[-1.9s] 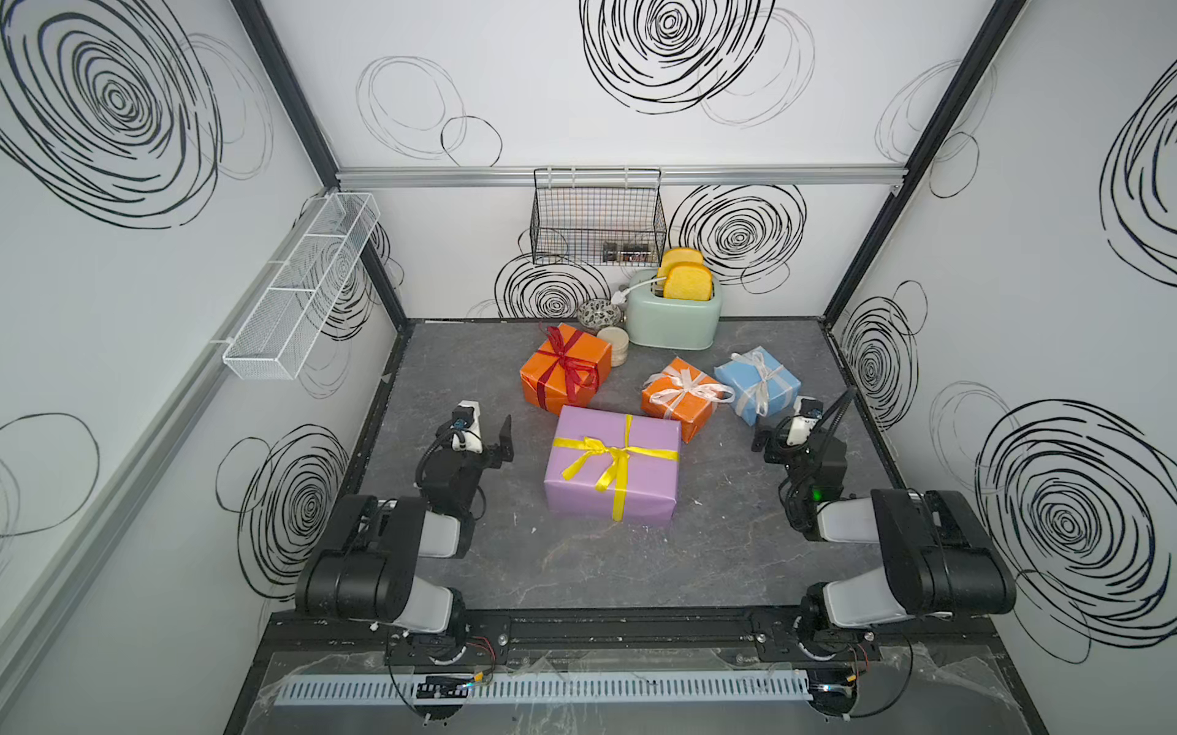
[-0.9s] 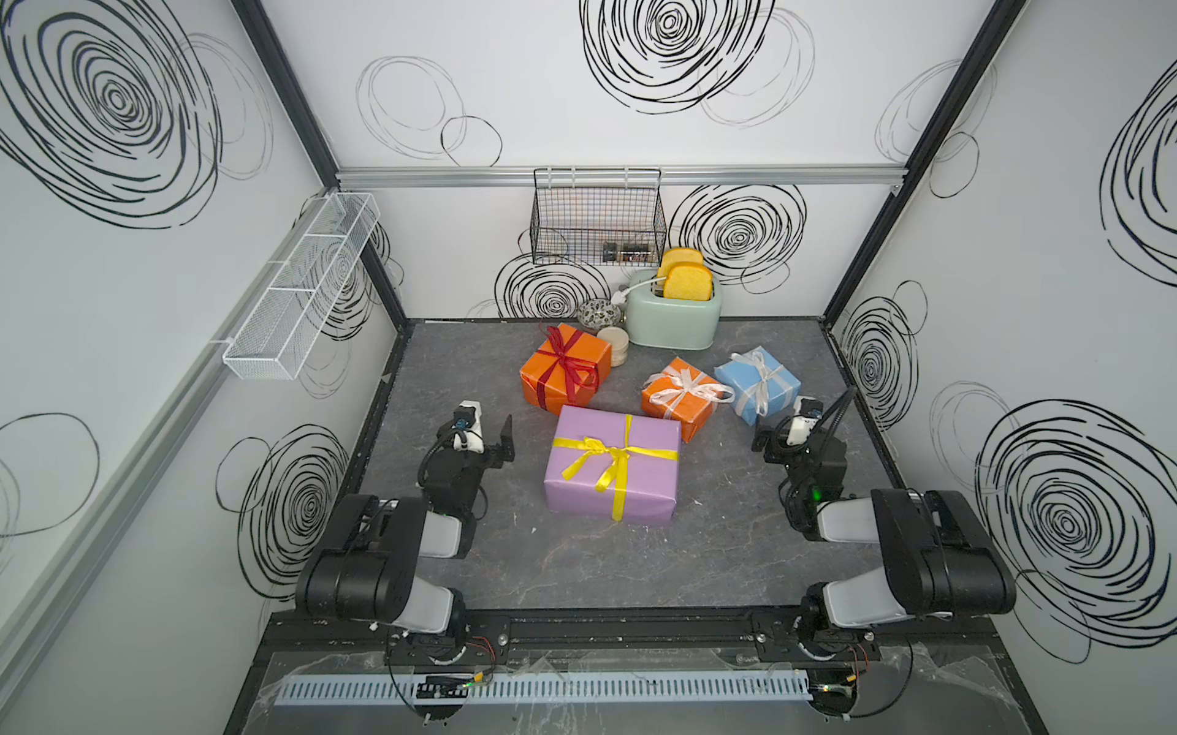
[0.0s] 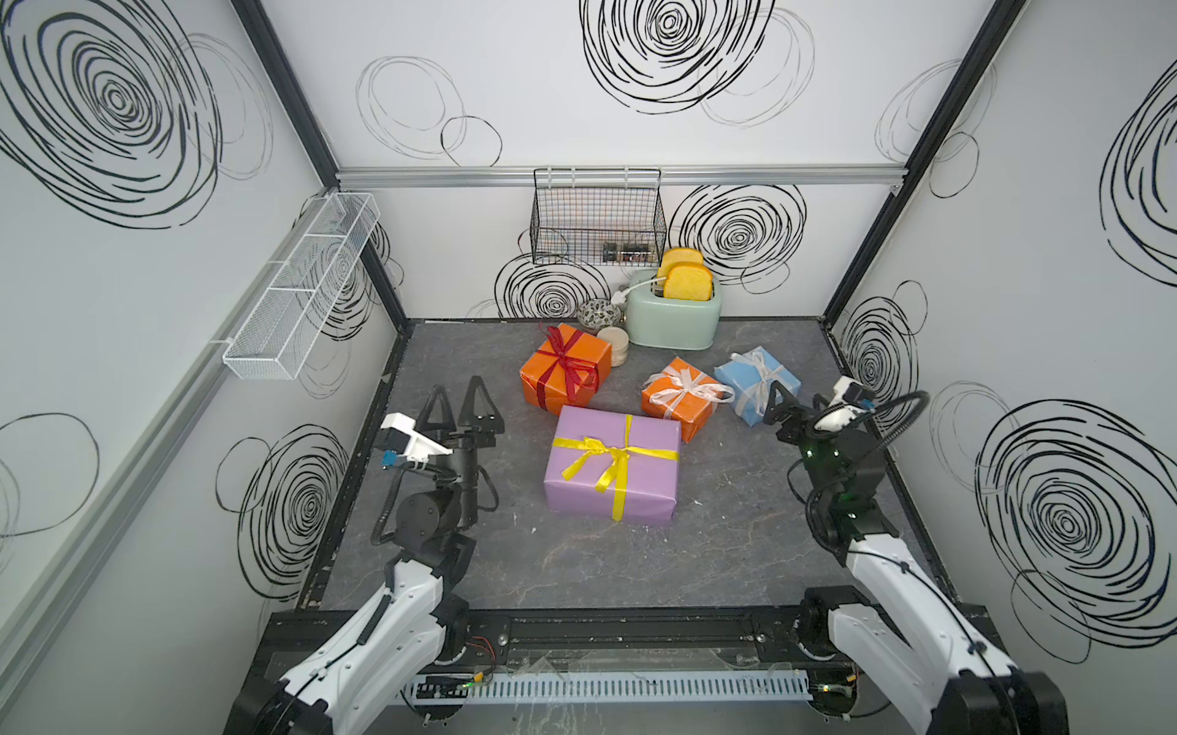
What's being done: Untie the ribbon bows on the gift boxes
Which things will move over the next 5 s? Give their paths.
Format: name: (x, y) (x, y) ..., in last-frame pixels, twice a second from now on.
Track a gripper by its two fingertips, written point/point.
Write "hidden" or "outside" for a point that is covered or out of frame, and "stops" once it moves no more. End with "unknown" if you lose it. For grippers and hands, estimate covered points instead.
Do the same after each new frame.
purple gift box: (612, 465) (612, 465) (607, 465) (607, 465) (608, 465) (608, 465) (604, 464) (600, 462) (596, 459) stops
yellow ribbon: (612, 459) (612, 459) (608, 459) (607, 458) (608, 458) (608, 457) (606, 456) (603, 454) (598, 450) stops
robot's left gripper: (444, 385)/(480, 376) (592, 354)/(631, 357) (632, 451)/(674, 477) (568, 449)/(604, 457) (583, 470)/(607, 480) (592, 468)/(602, 474) (603, 469)/(604, 470) (609, 460)/(610, 460) (609, 444)/(609, 444) (590, 406)/(591, 406) (566, 383)/(578, 384)
robot's right gripper: (774, 384)/(813, 397) (716, 437)/(746, 445) (657, 463)/(683, 456) (661, 463)/(684, 457) (660, 465)/(677, 460) (661, 464)/(677, 459) (658, 464)/(679, 457) (642, 469)/(666, 460) (639, 463)/(664, 456) stops

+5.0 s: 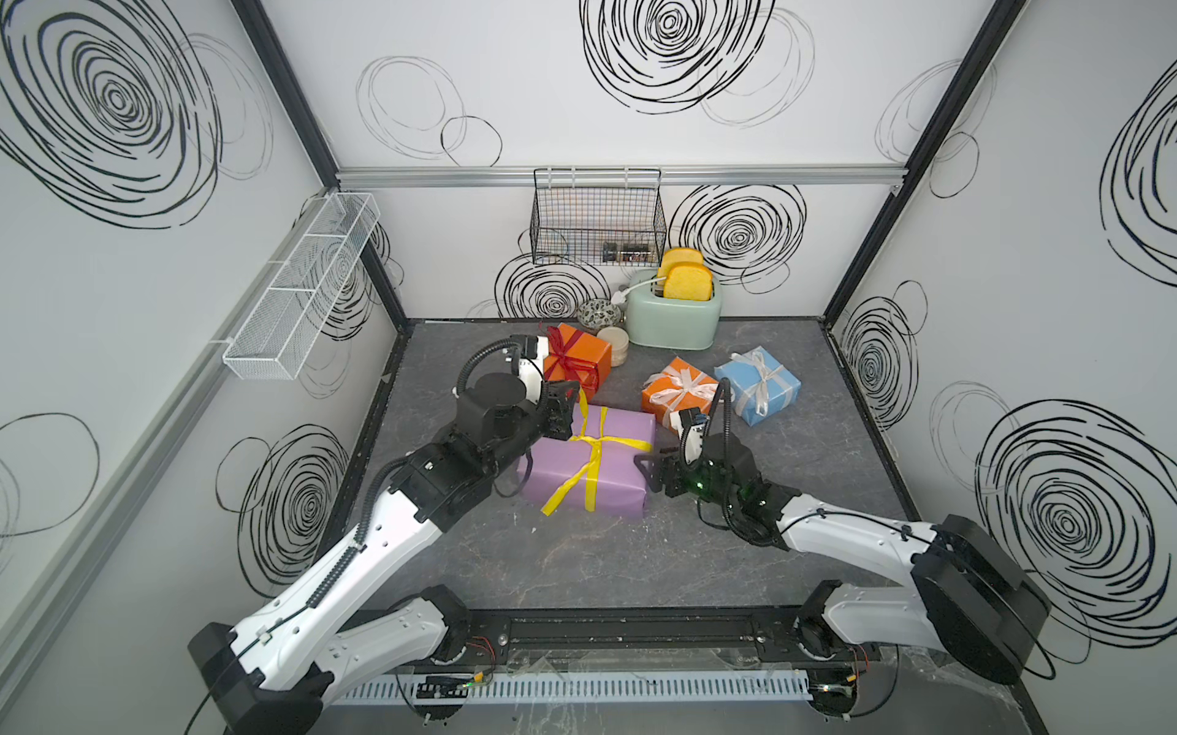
purple gift box: (588, 459) (587, 458) (590, 459) (586, 459) (579, 461) (573, 463) (572, 465) (568, 465) stops
yellow ribbon: (588, 452) (594, 458) (599, 458) (596, 458) (591, 460) (584, 463) (583, 465) (577, 469) (570, 470) (576, 469) (603, 474)
robot's left gripper: (566, 383)/(578, 384) (511, 399)/(554, 384) (558, 432)/(595, 426) (556, 439)/(591, 434) stops
robot's right gripper: (636, 460)/(661, 453) (636, 460)/(661, 453) (643, 457)/(667, 451) (632, 442)/(651, 435) (615, 437)/(634, 427) (599, 441)/(618, 424) (593, 436)/(610, 419) (597, 440)/(611, 426) (597, 445)/(598, 444) (628, 447)/(628, 447) (661, 453)/(662, 452)

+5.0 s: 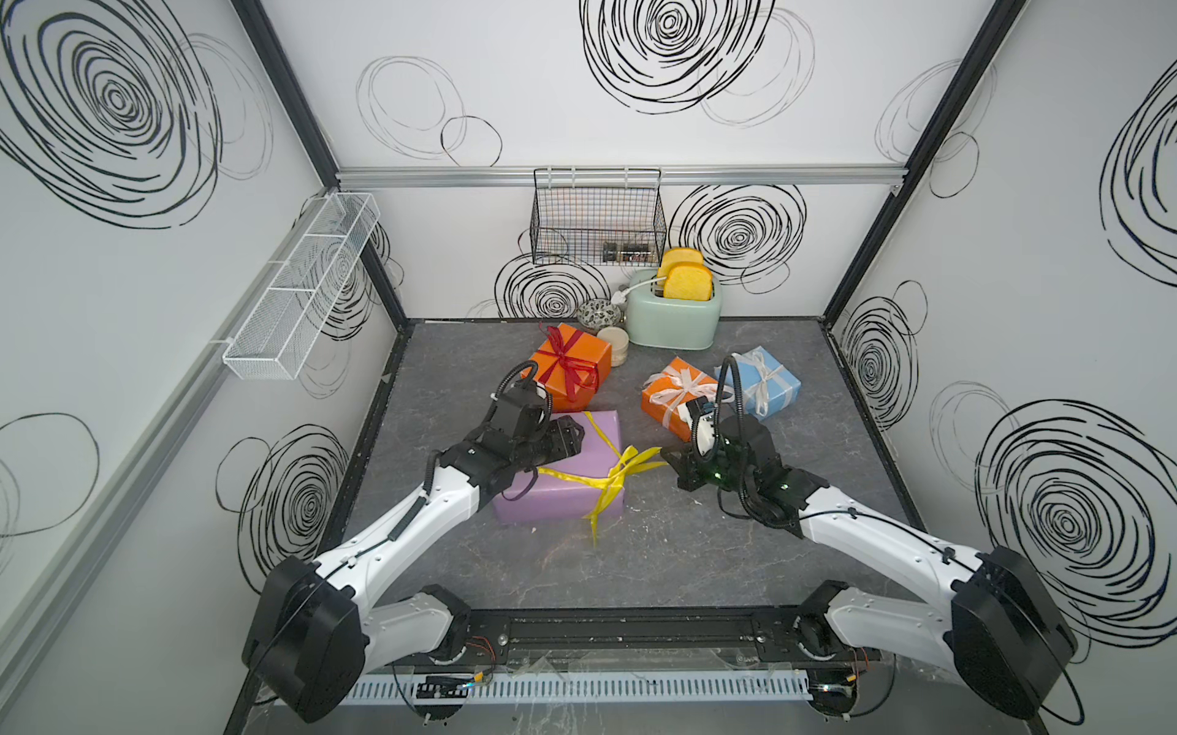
robot's left gripper: (555, 440)/(583, 431) (575, 436)/(615, 438) (581, 465)/(626, 468) (576, 486)/(613, 473) (576, 494)/(608, 477) (574, 485)/(596, 473) (577, 475)/(583, 473) (542, 441)/(542, 441) (454, 439)/(465, 427) (516, 432)/(559, 418) (615, 439)/(659, 446)

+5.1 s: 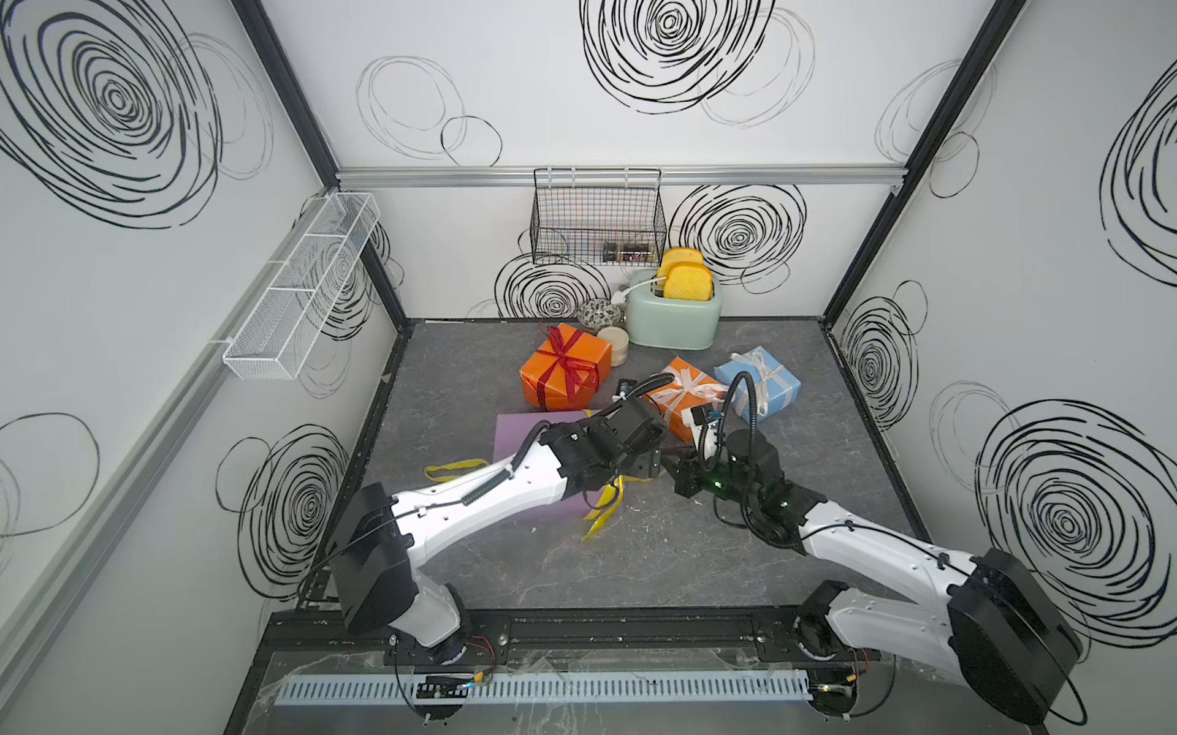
yellow ribbon: (587, 476) (587, 476) (587, 476) (590, 474) (595, 473) (588, 466) (579, 460) (579, 461) (579, 463) (602, 453) (621, 430)
robot's left gripper: (612, 441)/(654, 448) (599, 444)/(634, 447) (599, 444)/(625, 448) (609, 440)/(612, 440) (584, 406)/(584, 406) (537, 376)/(538, 376) (523, 366)/(523, 366) (519, 334)/(520, 333) (545, 367)/(574, 355) (595, 436)/(642, 450) (580, 442)/(624, 461)
robot's right gripper: (655, 455)/(656, 455) (659, 455)/(659, 455) (658, 455)/(659, 454) (658, 455)/(658, 455) (658, 461)/(658, 461) (663, 456)/(664, 456) (681, 450)/(682, 450) (686, 452)/(687, 452) (685, 452)/(686, 452) (684, 429)/(685, 429) (696, 369)/(696, 369)

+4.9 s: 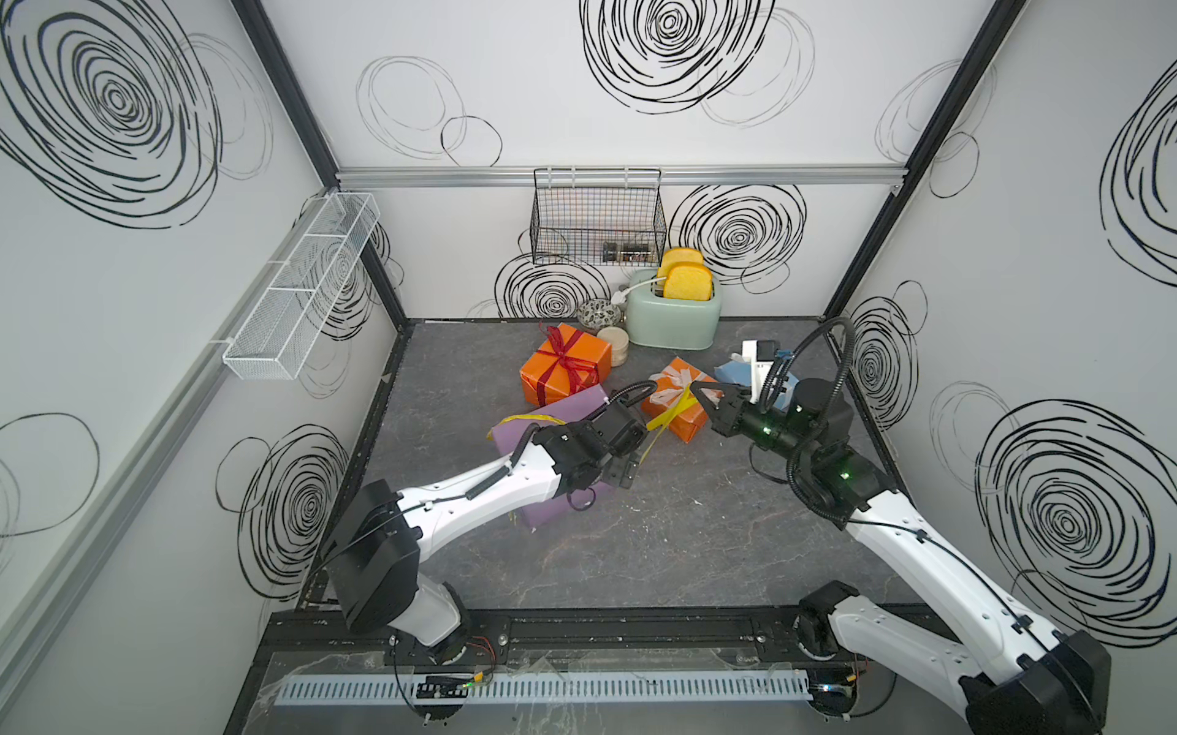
yellow ribbon: (614, 435) (647, 408) (714, 360) (758, 337) (768, 354) (768, 367) (758, 373) (754, 367) (743, 338) (791, 334) (793, 397)
robot's left gripper: (583, 442)/(627, 461) (574, 440)/(617, 459) (567, 436)/(610, 455) (562, 434)/(604, 452) (624, 401)/(671, 430) (702, 400)/(734, 441) (733, 398)/(759, 439) (745, 407)/(745, 407) (759, 335)/(760, 335) (853, 241)/(854, 242) (890, 365)/(891, 366)
robot's right gripper: (691, 385)/(692, 385) (730, 292)/(731, 292) (834, 216)/(834, 216) (916, 183)/(916, 184) (873, 217)/(874, 217) (877, 218)/(877, 218) (872, 219)/(872, 219) (858, 232)/(859, 233) (838, 270)/(838, 270) (827, 288)/(827, 288) (871, 365)/(871, 365)

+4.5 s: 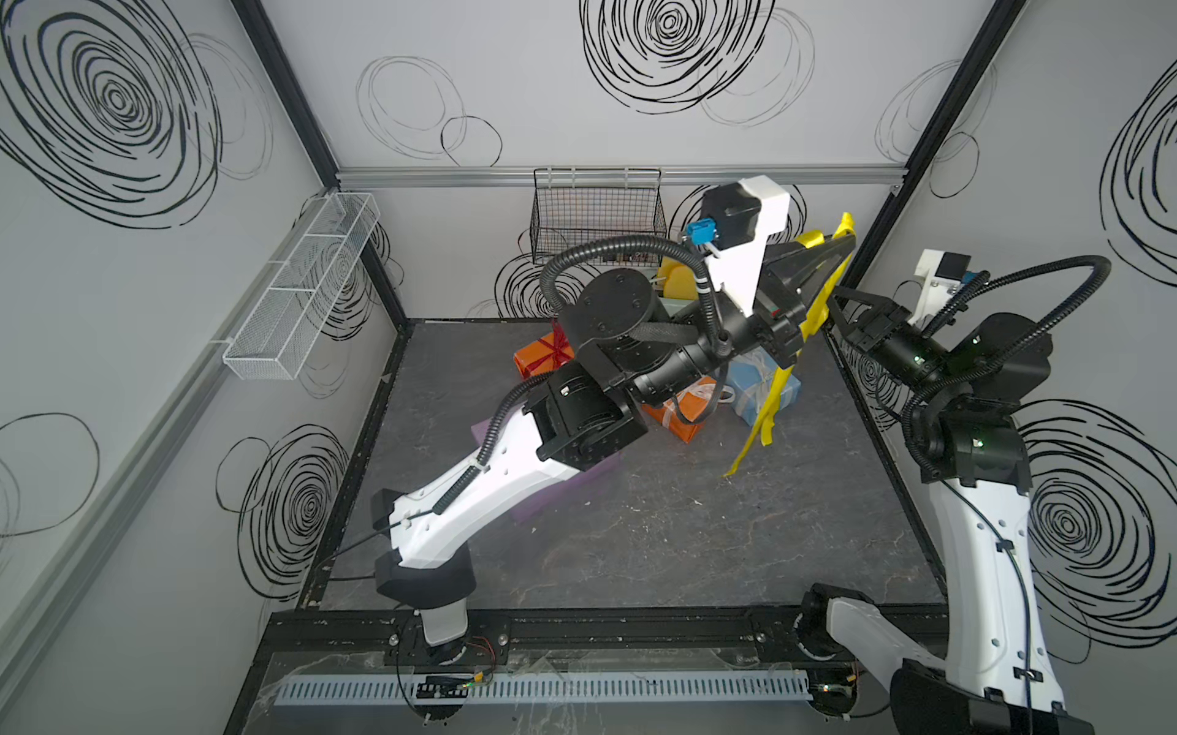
purple gift box: (544, 448) (544, 448) (544, 448) (544, 448) (544, 448) (544, 448) (544, 448) (544, 448) (498, 419) (460, 400) (448, 392)
yellow ribbon: (791, 334) (793, 397) (795, 460) (787, 516) (772, 525) stops
robot's left gripper: (853, 241)/(854, 242) (890, 365)/(891, 366) (884, 428)/(885, 428) (849, 467)/(850, 467) (776, 518)/(818, 535) (747, 487)/(794, 519) (713, 495)/(754, 532) (549, 415)/(598, 414) (459, 451)/(506, 431) (428, 472)/(471, 442) (441, 463)/(483, 433)
robot's right gripper: (827, 288)/(827, 288) (871, 364)/(871, 365) (875, 443)/(875, 444) (847, 475)/(847, 476) (822, 478)/(847, 523) (842, 453)/(869, 499) (774, 442)/(807, 471) (620, 436)/(659, 437) (537, 445)/(576, 437) (487, 427)/(521, 416) (477, 380)/(504, 368)

